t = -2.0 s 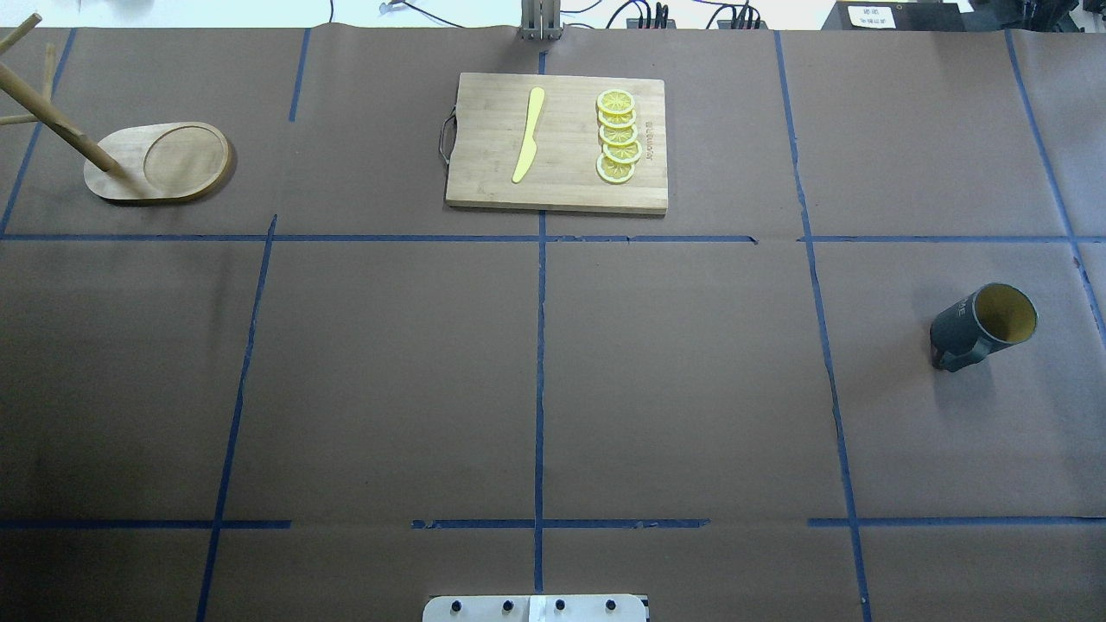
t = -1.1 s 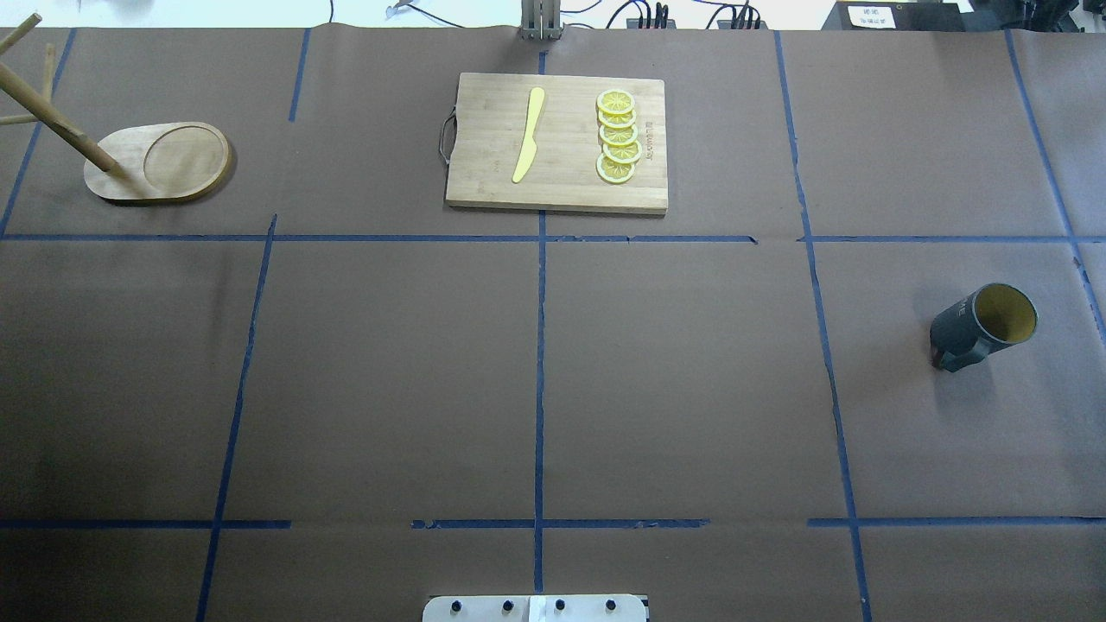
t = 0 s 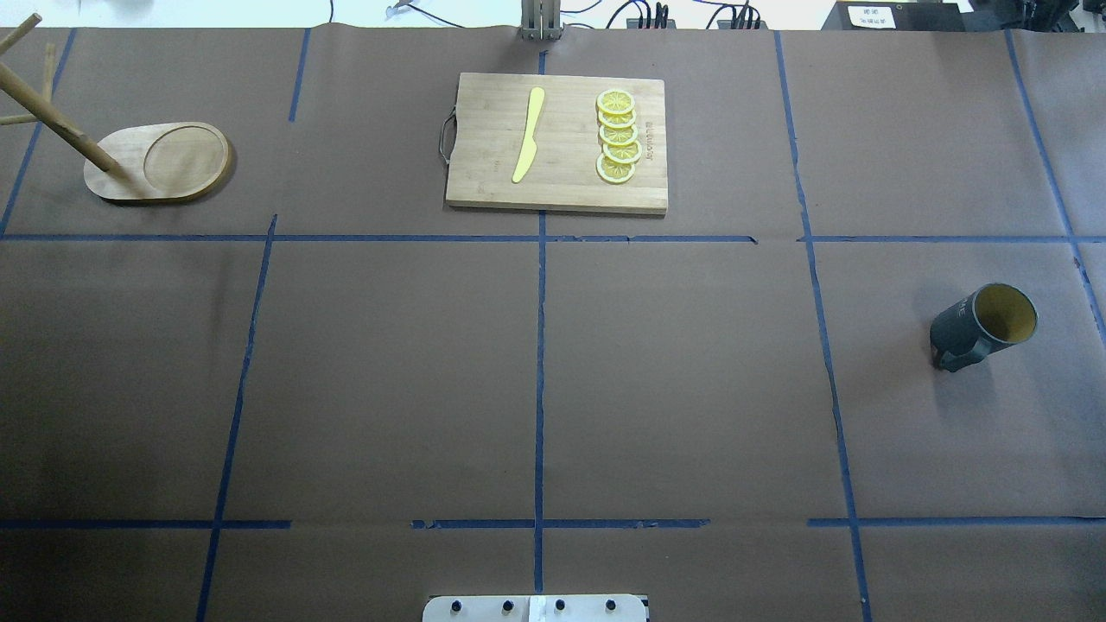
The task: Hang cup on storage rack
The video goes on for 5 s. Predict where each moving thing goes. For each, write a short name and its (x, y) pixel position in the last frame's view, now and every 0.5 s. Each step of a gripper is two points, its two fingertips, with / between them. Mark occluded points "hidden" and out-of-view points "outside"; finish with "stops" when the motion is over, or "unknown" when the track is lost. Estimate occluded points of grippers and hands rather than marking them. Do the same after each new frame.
dark teal mug: (982, 325) (982, 325) (982, 325) (982, 325) (982, 325) (982, 325) (978, 318) (967, 298) (914, 247) (714, 232) (563, 253)
robot's right gripper: outside outside (1035, 274)/(1102, 281) (1009, 297)/(1074, 302) (995, 305)/(1059, 309) (989, 311)/(1053, 316) (999, 318)/(1022, 319) (996, 303)/(999, 303) (954, 248)/(957, 248) (757, 233)/(760, 234) (588, 256)/(591, 257)

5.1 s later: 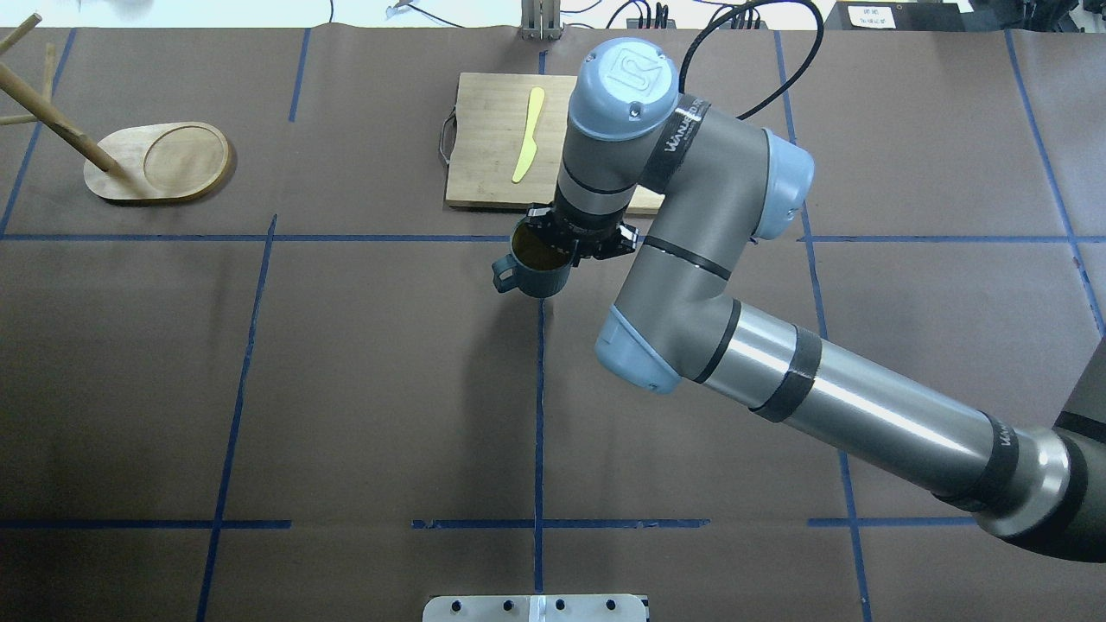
dark teal mug: (537, 257) (517, 278) (520, 291) (524, 299) stops
robot's left gripper: outside outside outside outside outside outside/(23, 207) (196, 197)/(220, 238) (367, 263)/(390, 315) (448, 313)/(475, 368) (470, 304)/(500, 358) (468, 300)/(500, 350)
robot's right gripper: (574, 260)/(577, 261) (548, 282)/(551, 283) (549, 296)/(553, 297) (524, 287)/(569, 300) (565, 214)/(635, 240) (717, 150)/(788, 177) (887, 143)/(957, 152) (1031, 168)/(1097, 161) (1076, 173)/outside stops

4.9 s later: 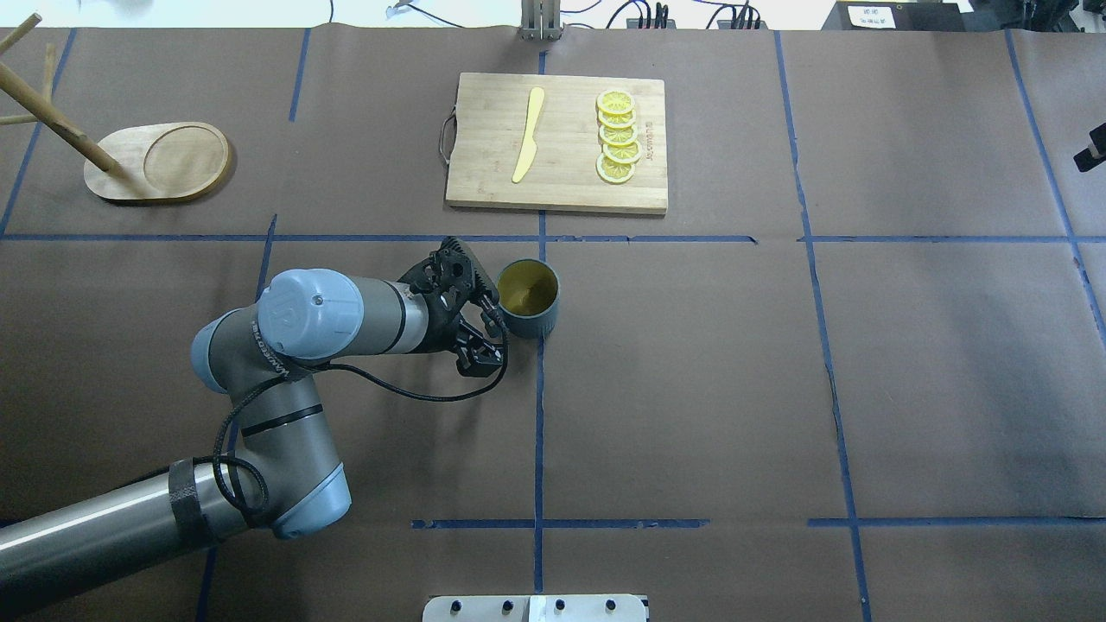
dark teal mug: (524, 299) (524, 299) (525, 296) (522, 252) (494, 197) (428, 133) (346, 83) (254, 33) (194, 2) hidden hidden
robot's left gripper: (467, 300)/(499, 351) (475, 307)/(507, 354) (493, 322)/(505, 336) (499, 291)/(509, 300) (475, 244)/(487, 248) (427, 190)/(438, 185) (361, 131)/(368, 119) (290, 72)/(292, 55) outside outside outside
robot's right gripper: (1076, 170)/outside (1076, 168)/outside (1075, 167)/outside (1082, 164)/outside outside outside outside outside outside outside outside

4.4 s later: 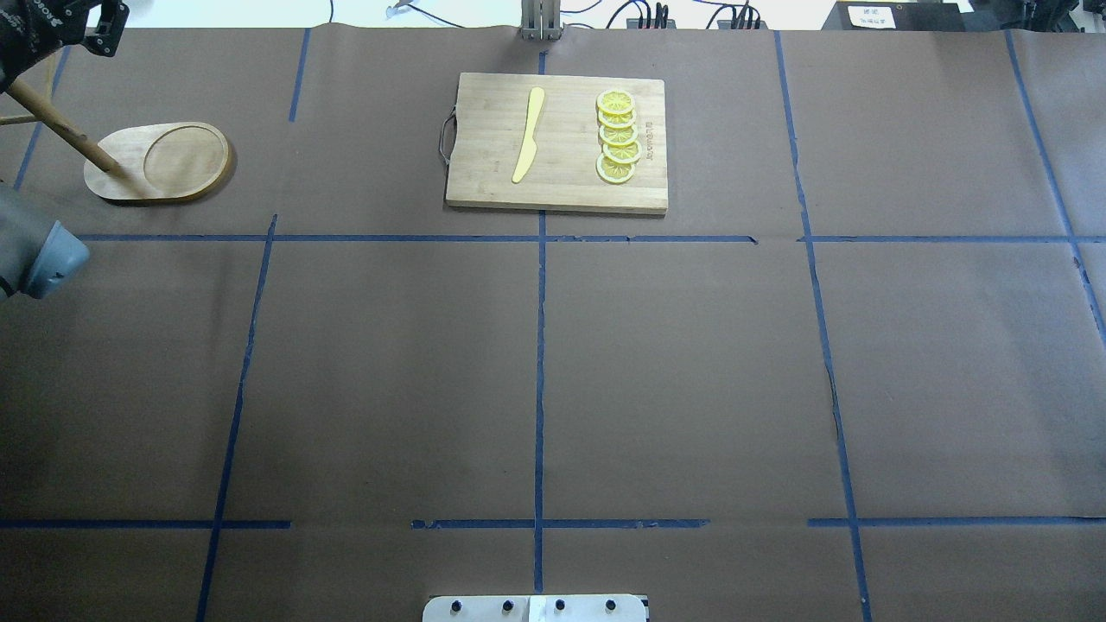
dark teal mug: hidden hidden hidden (86, 3) (71, 22) (53, 43) (44, 56) (50, 54) stops
robot's left gripper: outside outside outside (109, 10)/outside (67, 44)/(51, 28) (52, 63)/(35, 47) (60, 78)/(44, 63) (79, 100)/(24, 48) (82, 103)/(11, 36) (57, 120)/outside outside

